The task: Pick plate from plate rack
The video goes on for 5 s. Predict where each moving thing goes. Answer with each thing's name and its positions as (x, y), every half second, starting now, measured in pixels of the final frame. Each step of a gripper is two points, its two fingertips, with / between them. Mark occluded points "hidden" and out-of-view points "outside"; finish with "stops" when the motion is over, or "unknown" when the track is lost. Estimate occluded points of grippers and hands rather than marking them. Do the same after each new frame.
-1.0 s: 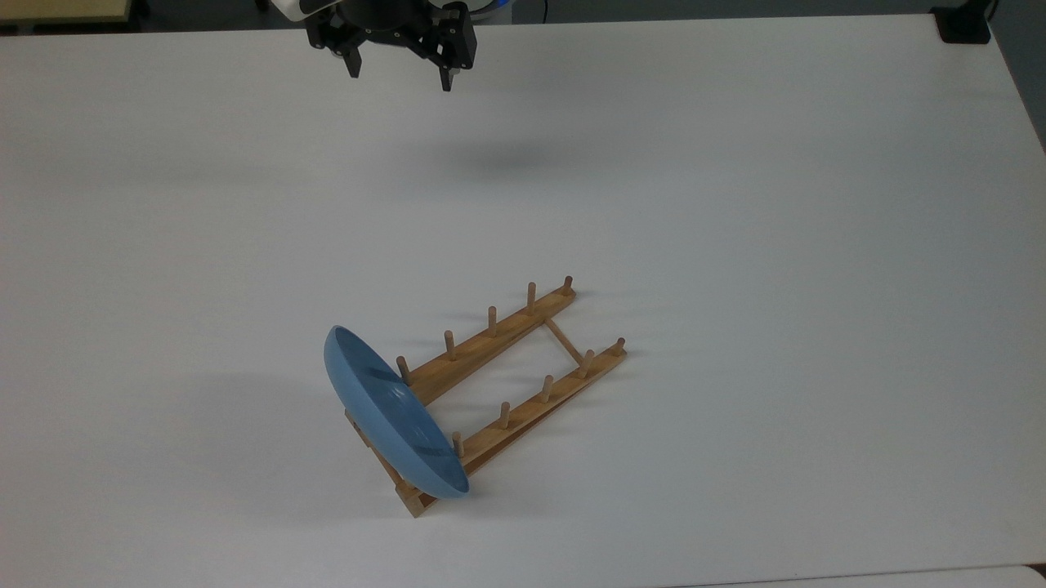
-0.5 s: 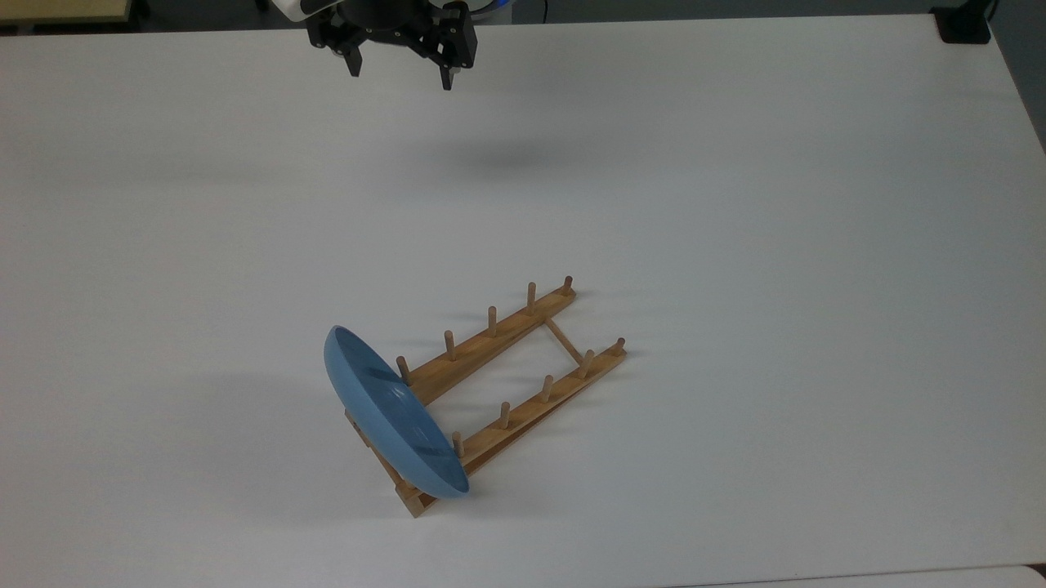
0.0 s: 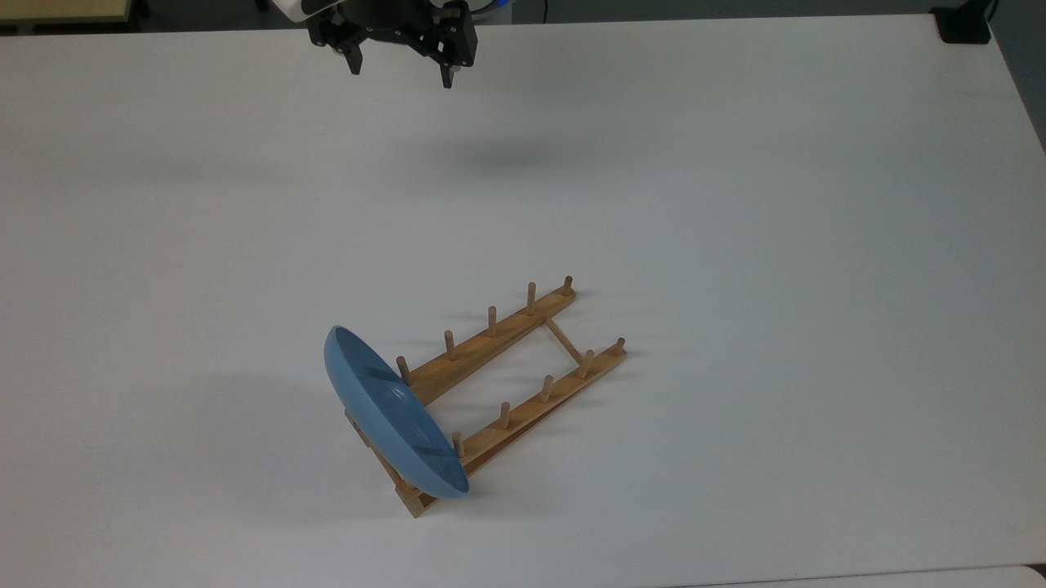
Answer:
blue plate: (395, 412) (395, 412) (395, 412) (395, 412) (395, 412) (395, 412) (395, 412) (386, 410) (387, 409) (378, 396) (372, 364)
gripper: (362, 67)/(447, 79) (354, 54)/(439, 67) (325, 74)/(416, 85) (252, 114)/(362, 133) (259, 239)/(355, 257) (299, 325)/(377, 340) (295, 342)/(345, 352) (299, 350)/(327, 356) (313, 356)/(320, 357) (291, 325)/(300, 327) (255, 272)/(265, 276)

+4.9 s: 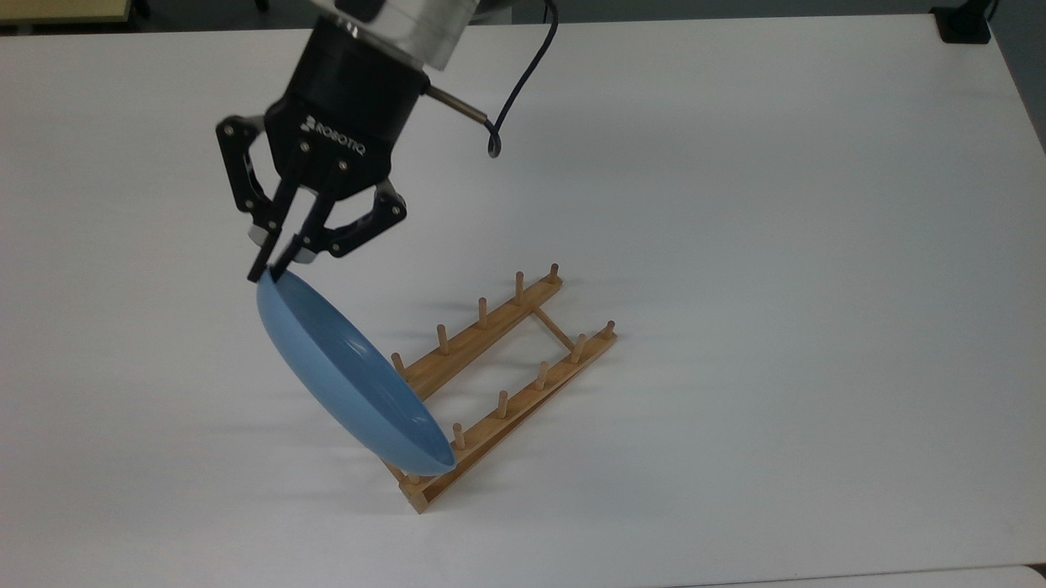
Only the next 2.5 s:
blue plate: (355, 372) (413, 343) (444, 199) (433, 174) (417, 180) (407, 189)
gripper: (256, 280)/(265, 284) (309, 260)/(317, 263) (351, 163)/(357, 163) (363, 142)/(368, 141) (338, 193)/(343, 192) (318, 196)/(342, 189)

